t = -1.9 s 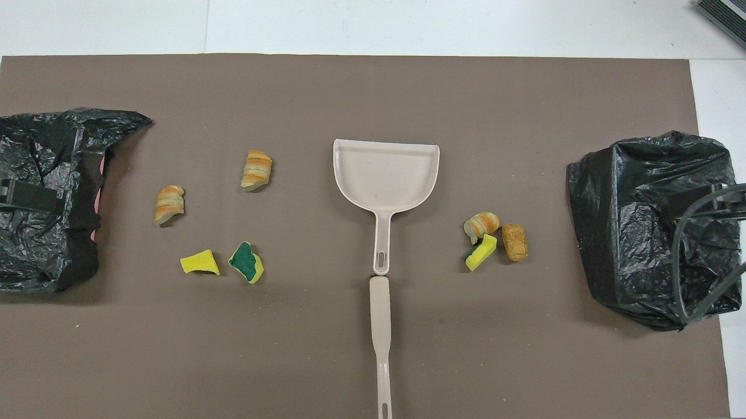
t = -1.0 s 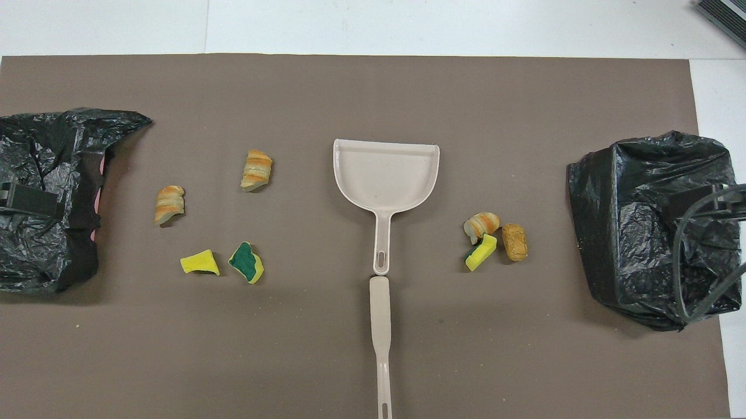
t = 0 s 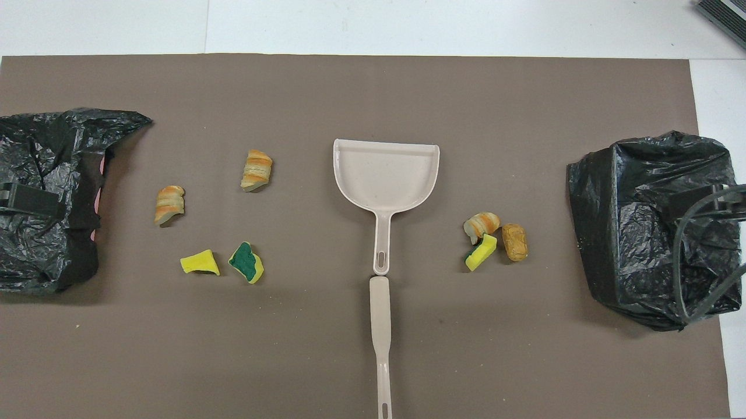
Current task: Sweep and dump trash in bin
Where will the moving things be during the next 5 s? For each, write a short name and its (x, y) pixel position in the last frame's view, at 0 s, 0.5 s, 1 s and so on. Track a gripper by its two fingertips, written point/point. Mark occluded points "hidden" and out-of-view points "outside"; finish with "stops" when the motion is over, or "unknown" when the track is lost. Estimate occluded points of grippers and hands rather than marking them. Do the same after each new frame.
beige hand brush: (381, 348) (381, 348) (381, 348) (381, 348) (381, 348) (381, 348) (381, 348) (381, 348) (383, 347) (337, 331) (305, 307)
robot's left gripper: (86, 212)/(20, 206) (186, 243)/(123, 225) (297, 289)/(235, 276) (360, 316)/(306, 307) (393, 350)/(347, 340) (411, 370)/(368, 363) (409, 370)/(365, 363) (404, 378)/(363, 370) (386, 374)/(374, 372) (342, 358)/(329, 358) (258, 288)/(245, 288)

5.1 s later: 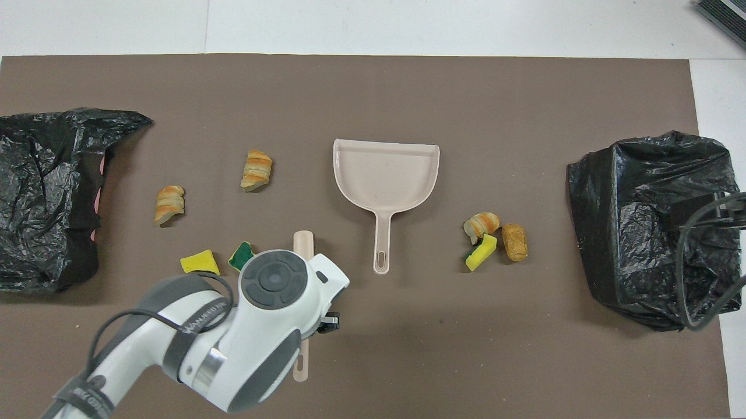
beige dustpan: (386, 190) (386, 190) (386, 190) (386, 190) (386, 190) (388, 190) (391, 185) (388, 179) (385, 205) (383, 233) (377, 254)
beige hand brush: (302, 304) (200, 235) (122, 213) (163, 238) (221, 257) (207, 228) (190, 177) (196, 143) (211, 150) (209, 181) (188, 222)
striped croissant piece: (170, 205) hidden (171, 206) (200, 221) (269, 257) (276, 261) stops
striped croissant piece: (256, 170) (256, 170) (256, 170) (256, 170) (256, 170) (256, 170) (256, 170) (256, 170) (255, 172) (245, 194) (227, 241)
yellow sponge piece: (200, 263) (200, 263) (200, 263) (205, 268) (217, 280) stops
green and yellow sponge piece: (246, 263) (246, 263) (246, 263) (252, 270) (268, 288) stops
robot's left gripper: (245, 281)/(232, 280) (153, 246)/(140, 242) (106, 237)/(94, 233) (155, 268)/(144, 262) (218, 291)/(210, 282) (184, 252)/(174, 243) (166, 195)/(158, 184) (173, 152)/(167, 140) (191, 179)/(187, 168) (169, 220)/(167, 208) (152, 264)/(149, 253)
robot's right gripper: (740, 219)/(670, 220) (731, 218)/(662, 220) (544, 202)/(486, 197) (431, 205)/(385, 198) (403, 235)/(360, 232) (408, 243)/(370, 241) (396, 240)/(381, 240) (442, 234)/(428, 242) (453, 242)/(446, 256) (454, 263)/(450, 278) (448, 278)/(444, 293)

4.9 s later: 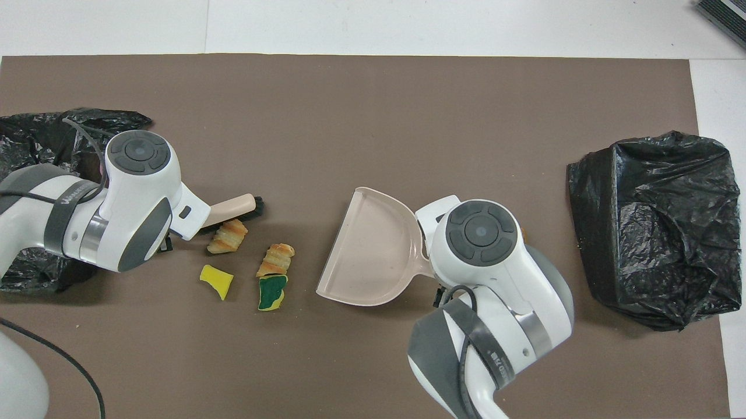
beige dustpan: (378, 250) (372, 272) (364, 278) (358, 284) (358, 284) (358, 284) (358, 284) (358, 284) (359, 282) (374, 269) (450, 224)
beige hand brush: (191, 221) (172, 228) (124, 233) (145, 281) (158, 297) (187, 310) (235, 320) (299, 339) (310, 329) (281, 301) (285, 309)
striped croissant piece: (276, 261) (276, 261) (276, 261) (276, 261) (276, 261) (276, 261) (286, 260) (343, 253) (348, 249) (363, 233) (449, 187)
striped croissant piece: (227, 236) (223, 264) (223, 264) (223, 264) (223, 264) (226, 264) (258, 267) (331, 284) (343, 277) (341, 257) (420, 207)
yellow sponge piece: (217, 280) (220, 292) (220, 292) (220, 292) (220, 292) (225, 293) (265, 303) (338, 314) (354, 306) (359, 293) (434, 252)
green and yellow sponge piece: (272, 292) (272, 292) (272, 292) (272, 292) (272, 292) (273, 292) (291, 292) (369, 281) (371, 281) (381, 270) (464, 232)
robot's left gripper: (153, 261)/(150, 250) (136, 252)/(130, 241) (108, 262)/(97, 254) (138, 308)/(125, 306) (177, 331)/(164, 330) (191, 334)/(177, 336) (245, 343)/(232, 345) (318, 371)/(306, 370) (313, 346)/(301, 346) (271, 318)/(259, 318) (290, 333)/(277, 333)
robot's right gripper: (451, 275)/(447, 290) (440, 279)/(436, 295) (426, 279)/(424, 294) (419, 283)/(418, 298) (419, 283)/(418, 298) (419, 283)/(418, 298) (419, 283)/(418, 298) (419, 283)/(418, 298) (421, 282)/(419, 297) (446, 270)/(443, 286) (526, 247)/(520, 264)

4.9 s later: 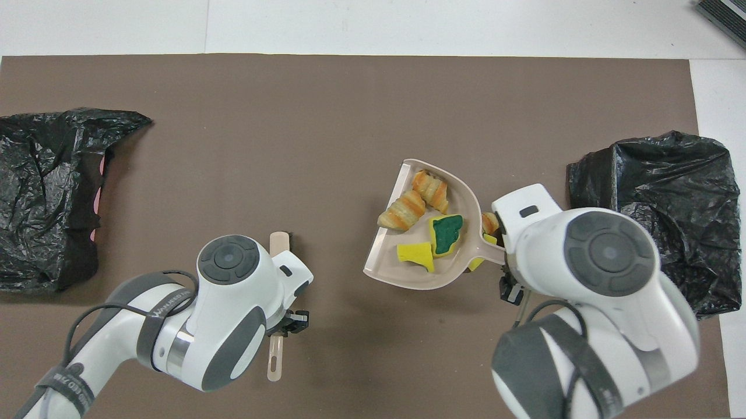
beige dustpan: (431, 227) (548, 207) (678, 234) (720, 250) (728, 256) (733, 255) (734, 253) (734, 251) (736, 256) (732, 258) (720, 252)
beige hand brush: (279, 304) (322, 338) (333, 354) (342, 365) stops
striped croissant piece: (430, 190) (549, 170) (676, 197) (719, 210) (718, 214) (684, 217) (666, 220) (670, 226) (663, 222) stops
striped croissant piece: (402, 211) (515, 190) (642, 217) (685, 234) (685, 239) (644, 236) (640, 236) stops
yellow sponge piece: (416, 255) (526, 237) (655, 264) (702, 278) (707, 282) (692, 279) (664, 272) (669, 274) (666, 276) (663, 275) hidden
green and yellow sponge piece: (445, 235) (561, 218) (690, 243) (736, 257) (741, 259) (732, 251) (731, 249) (732, 256) (698, 261) (681, 263) hidden
robot's left gripper: (284, 329)/(271, 329) (331, 369)/(318, 369) (343, 385)/(330, 386) (350, 381)/(313, 384) (327, 318)/(282, 328) (251, 243)/(203, 250) (162, 196)/(107, 195) (81, 194)/(23, 190) (64, 191)/(2, 195) (64, 200)/outside (62, 205)/outside
robot's right gripper: (510, 251)/(504, 267) (644, 241)/(636, 258) outside outside outside outside outside outside outside outside outside

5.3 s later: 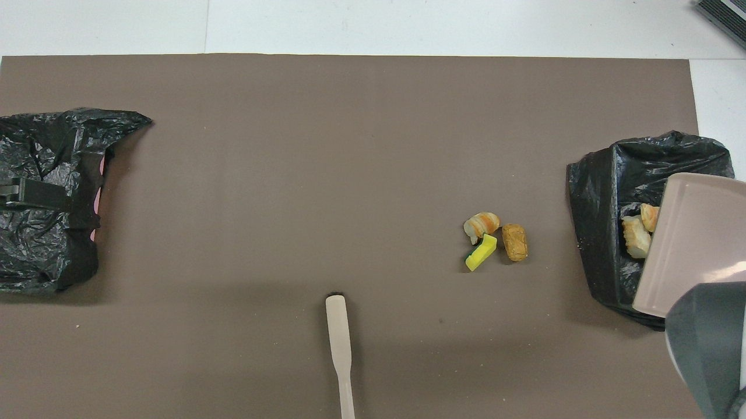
beige dustpan: (713, 249) (536, 202) (407, 163) (356, 167) (339, 172) stops
robot's left gripper: (62, 205)/outside (71, 210)/(5, 208) (73, 215)/(6, 212) (74, 215)/(7, 212) (74, 215)/(7, 212) (75, 215)/(8, 212) (76, 216)/(9, 212) (105, 215)/(40, 210) (188, 209)/(130, 199) (272, 203)/(220, 200) (338, 216)/(291, 216)
robot's right gripper: (660, 278)/(641, 290) (501, 253)/(482, 257) (402, 220)/(386, 222) (354, 226)/(339, 228) (354, 222)/(335, 224) (360, 230)/(313, 231) (362, 318)/(309, 328) (364, 391)/(316, 405) (370, 411)/outside (353, 410)/(339, 416) (357, 410)/(344, 415)

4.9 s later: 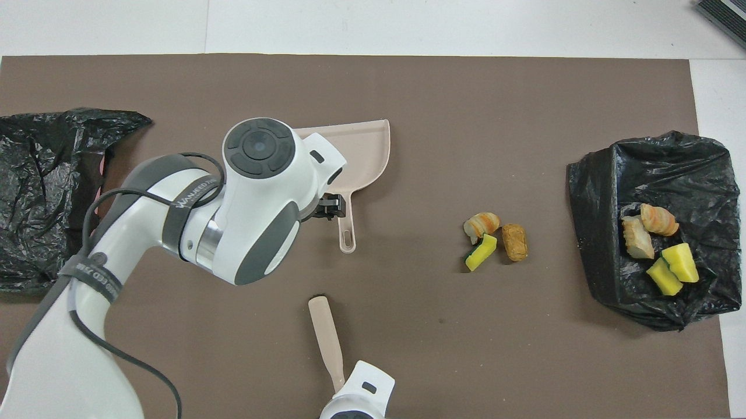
beige dustpan: (338, 171) (338, 171) (338, 171) (338, 171) (336, 171) (334, 159) (334, 171) (332, 188) (343, 212) (352, 232) (356, 246)
beige hand brush: (333, 365) (403, 362) (431, 359) (512, 301) (557, 256) (538, 257) (509, 254) (526, 247) (524, 251) (506, 261) (473, 272)
small curved croissant piece: (480, 226) (480, 226) (480, 226) (480, 226) (480, 226) (480, 226) (462, 220) (459, 219) (459, 219) (451, 219) (434, 221)
narrow yellow sponge piece: (480, 253) (480, 253) (480, 253) (480, 253) (480, 253) (480, 253) (449, 251) (444, 250) (444, 250) (436, 251) (417, 252)
golden brown bread roll: (514, 242) (514, 242) (514, 242) (514, 242) (514, 242) (508, 244) (479, 247) (474, 248) (474, 248) (466, 251) (447, 259)
robot's left gripper: (329, 214)/(282, 214) (357, 216)/(311, 219) (363, 214)/(319, 218) (359, 218)/(325, 221) (347, 218)/(333, 219) (311, 207)/(297, 202) (286, 212)/(277, 201) (272, 211)/(267, 197) (292, 237)/(289, 223) (284, 254)/(282, 240) (301, 270)/(300, 255)
robot's right gripper: (354, 410)/(341, 415) (425, 414)/(410, 418) (517, 373)/(501, 376) (593, 298)/(577, 301) (579, 285)/(565, 289) (539, 297)/(525, 299) (512, 294)/(499, 294) (550, 281)/(536, 282) (541, 291)/(527, 294) (506, 302)/(493, 305) (459, 319)/(447, 321)

